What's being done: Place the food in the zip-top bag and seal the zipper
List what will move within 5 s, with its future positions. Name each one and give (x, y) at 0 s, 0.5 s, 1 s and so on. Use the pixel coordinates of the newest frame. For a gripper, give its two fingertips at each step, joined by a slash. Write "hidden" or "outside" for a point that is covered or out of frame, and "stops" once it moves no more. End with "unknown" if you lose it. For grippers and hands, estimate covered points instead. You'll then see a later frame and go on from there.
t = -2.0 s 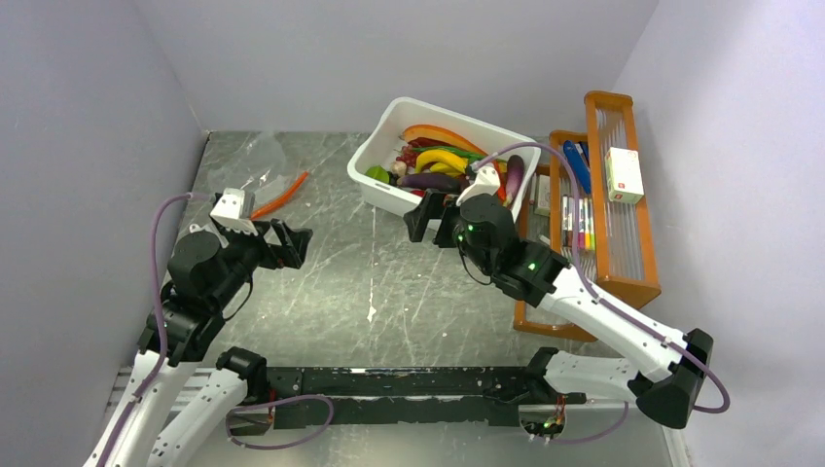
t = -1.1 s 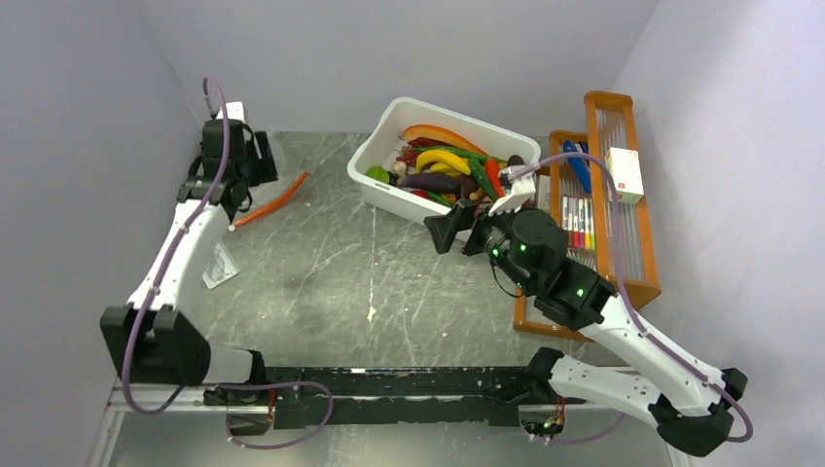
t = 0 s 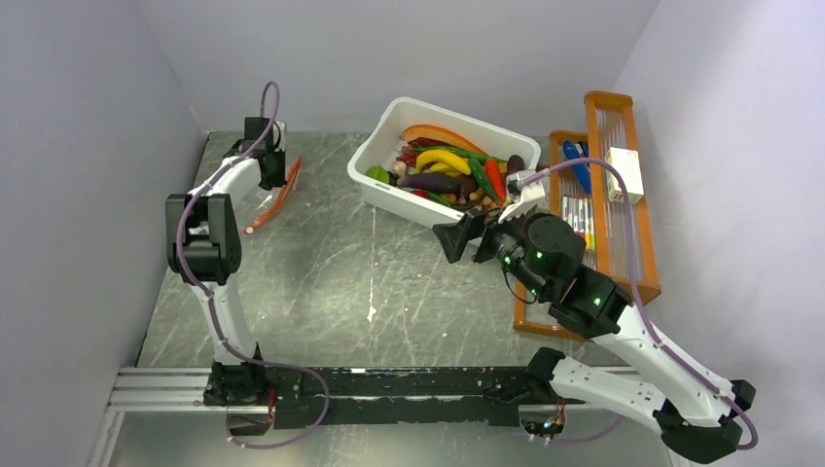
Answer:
clear zip-top bag with orange zipper: (255, 183) (274, 180) (306, 205) (324, 222) (329, 231) (333, 240) (333, 243) (333, 244) (370, 238) (374, 260) (368, 259)
robot's left gripper: (279, 184)/(281, 184) (288, 161)/(291, 162) (313, 204)/(315, 204) (326, 221)/(327, 221) (331, 229)/(331, 229) (329, 230)/(330, 230) (326, 229)/(328, 229) (328, 229)/(329, 228) (320, 233)/(333, 235) (323, 233)/(332, 263) (316, 227)/(330, 268)
robot's right gripper: (435, 225)/(472, 214) (428, 232)/(462, 221) (403, 236)/(432, 228) (377, 223)/(393, 221) (367, 226)/(382, 224) (369, 217)/(384, 219) (355, 228)/(372, 231) (354, 235)/(362, 236) (392, 223)/(393, 223) (410, 243)/(410, 243) (421, 263)/(422, 262)

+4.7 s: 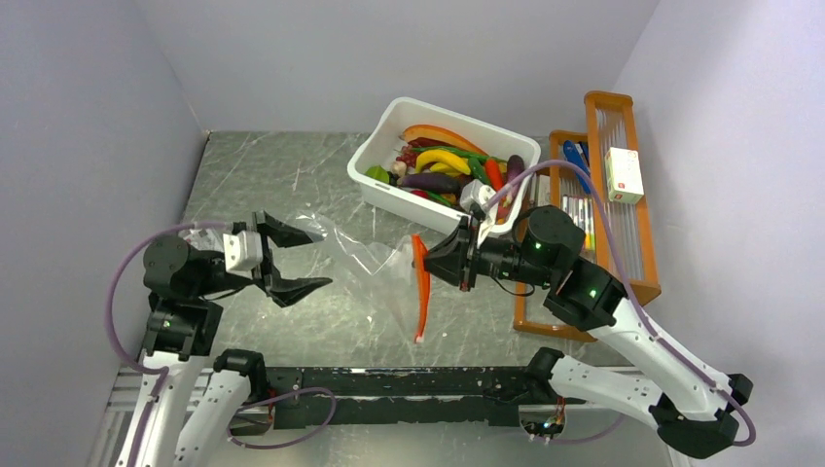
clear zip-top bag with orange zipper: (371, 271) (366, 253) (357, 237) (337, 228) (340, 226) (346, 237) (347, 239) (342, 233) (349, 236) (355, 238) (345, 239)
robot's left gripper: (324, 237)/(331, 276) (307, 212)/(326, 248) (326, 215)/(342, 231) (326, 217)/(349, 230) (334, 224)/(358, 236) (330, 222)/(334, 224) (328, 225)/(330, 226) (333, 219)/(335, 219) (309, 221)/(318, 223) (330, 227)/(351, 235) (322, 227)/(325, 228)
robot's right gripper: (413, 261)/(413, 260) (421, 247)/(422, 246) (380, 217)/(381, 217) (362, 217)/(363, 217) (359, 212)/(360, 212) (367, 227)/(368, 227) (371, 222)/(379, 225) (350, 225)/(354, 226) (380, 229)/(381, 229) (372, 226)/(372, 226) (366, 232)/(368, 233)

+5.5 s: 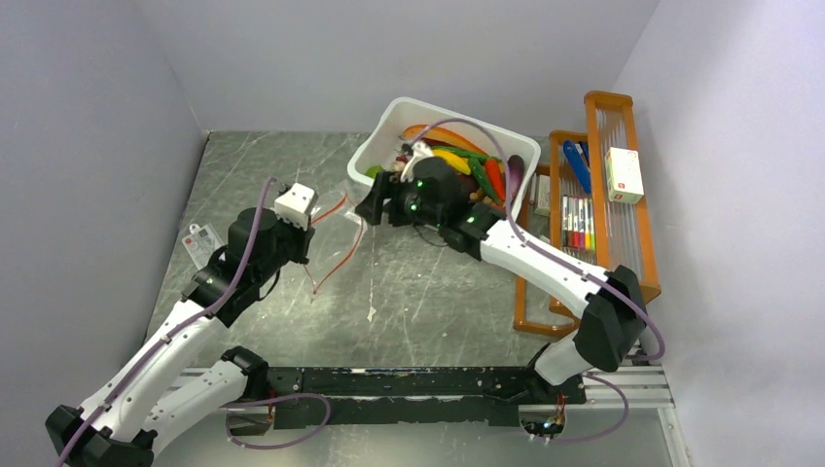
clear zip-top bag with orange zipper: (331, 237) (324, 244) (324, 246) (324, 246) (324, 246) (324, 246) (324, 245) (323, 242) (320, 234) (318, 227) (318, 227)
orange-red carrot: (495, 179) (495, 179) hidden (495, 179) (495, 179) (494, 178) hidden hidden (412, 204) (366, 246) (332, 251)
robot's left gripper: (312, 228)/(314, 229) (305, 230)/(308, 231) (307, 231)/(309, 233) (307, 231)/(310, 233) (307, 232)/(310, 233) (307, 232)/(310, 233) (306, 231)/(309, 232) (308, 233)/(310, 234) (296, 211)/(299, 212) stops
robot's right gripper: (357, 209)/(382, 207) (395, 169)/(423, 160) (457, 158)/(470, 153) (484, 173)/(495, 169) (493, 183)/(503, 179) (494, 187)/(500, 184) (488, 163)/(496, 161) (461, 172)/(469, 170) (409, 217)/(415, 215) (362, 260)/(367, 257) (325, 261)/(331, 262)

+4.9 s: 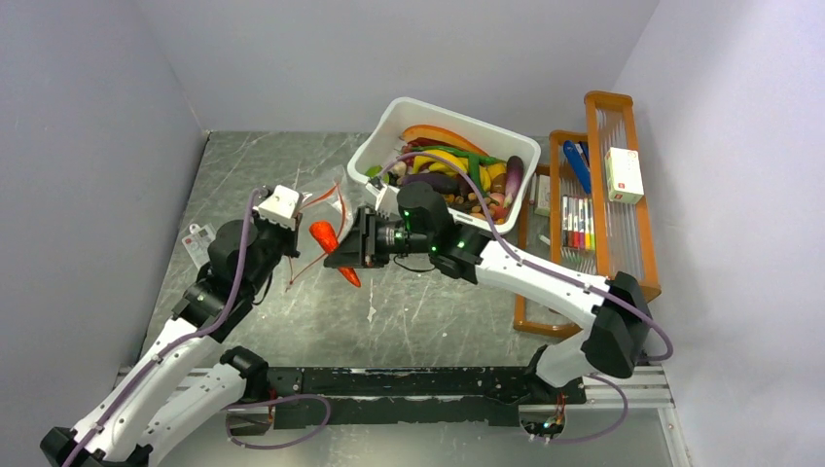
clear zip-top bag with orange zipper: (318, 227) (318, 227) (319, 228) (323, 235) (329, 239) (334, 250) (336, 256) stops
orange-red carrot: (333, 252) (326, 245) (319, 249) (319, 255) (326, 263) (329, 272) (329, 277) stops
yellow banana: (440, 160) (440, 160) (440, 160) (440, 160) (440, 160) (440, 160) (440, 160) (439, 158) (439, 150) (438, 141) (433, 134)
robot's left gripper: (298, 212)/(301, 213) (301, 213)/(304, 215) (305, 215)/(308, 216) (308, 215)/(310, 217) (313, 211)/(316, 212) (320, 235)/(323, 236) (323, 237)/(325, 239) stops
robot's right gripper: (326, 262)/(331, 263) (317, 254)/(324, 259) (312, 246)/(322, 254) (324, 226)/(336, 234) (362, 204)/(374, 204) (429, 175)/(446, 172) (447, 163)/(464, 159) (446, 159)/(460, 153) (444, 163)/(456, 157) (449, 161)/(458, 156) (452, 149)/(462, 144)

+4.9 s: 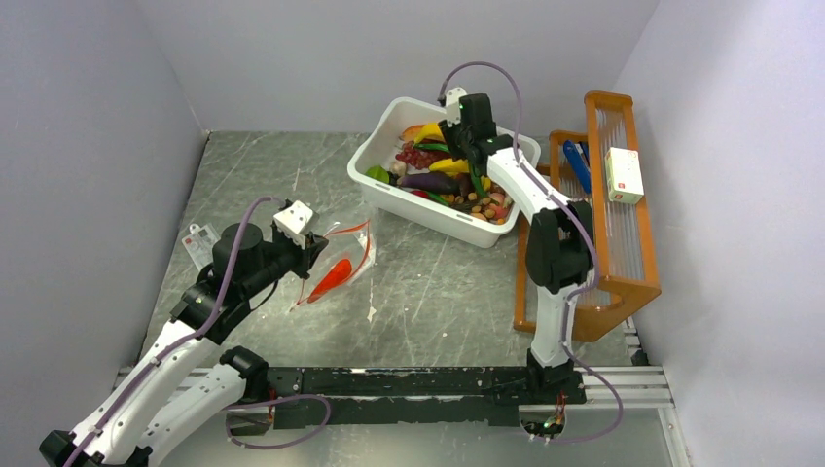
yellow banana: (437, 134) (413, 132) (398, 151) (393, 220) (360, 254) (356, 262) (353, 269) (349, 277) stops
robot's left gripper: (326, 239)/(328, 240) (326, 239)/(329, 241) (333, 239)/(335, 240) (337, 238)/(339, 239) (340, 241)/(342, 243) (340, 246)/(342, 247) (344, 247)/(346, 248) (336, 240)/(338, 242) (334, 248)/(336, 250) stops
robot's right gripper: (453, 148)/(463, 143) (432, 147)/(443, 139) (426, 164)/(436, 152) (416, 222)/(420, 206) (381, 249)/(379, 235) (364, 271)/(357, 256) (371, 268)/(365, 246) (372, 229)/(387, 203) (419, 149)/(439, 138) (454, 138)/(465, 132) (442, 145)/(451, 139)

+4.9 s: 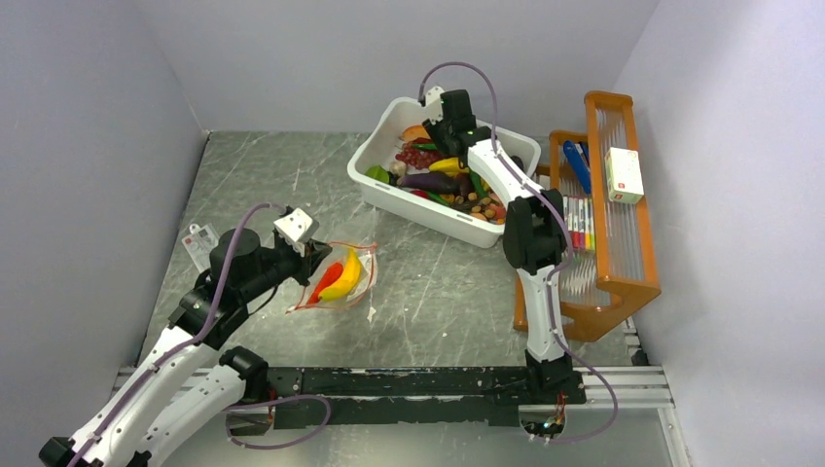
clear zip-top bag with orange zipper: (339, 273) (339, 273) (339, 273) (339, 273) (339, 273) (340, 273) (342, 273) (348, 267) (361, 259) stops
orange-red carrot: (326, 281) (326, 282) (326, 282) (326, 283) (326, 283) (327, 284) (328, 285) (331, 280) (350, 281) stops
yellow banana: (344, 277) (344, 278) (344, 279) (344, 279) (345, 280) (346, 279) (347, 279) (351, 269) (369, 267) stops
purple eggplant with pale stem end: (513, 178) hidden hidden hidden hidden hidden (480, 169) (458, 175) (410, 194) (389, 220) (373, 241)
robot's left gripper: (329, 245)/(331, 247) (329, 245)/(331, 247) (329, 245)/(331, 247) (328, 245)/(330, 247) (328, 245)/(330, 247) (330, 246)/(332, 248) (332, 246)/(334, 248) (338, 236)/(341, 238) (349, 228)/(351, 228) stops
robot's right gripper: (442, 144)/(452, 137) (449, 145)/(458, 139) (480, 149)/(495, 145) (505, 161)/(521, 158) (507, 171)/(524, 168) (506, 167)/(519, 164) (485, 139)/(501, 138) (443, 159)/(458, 155) (392, 192)/(401, 176) (346, 228)/(353, 205) (358, 251)/(367, 226)

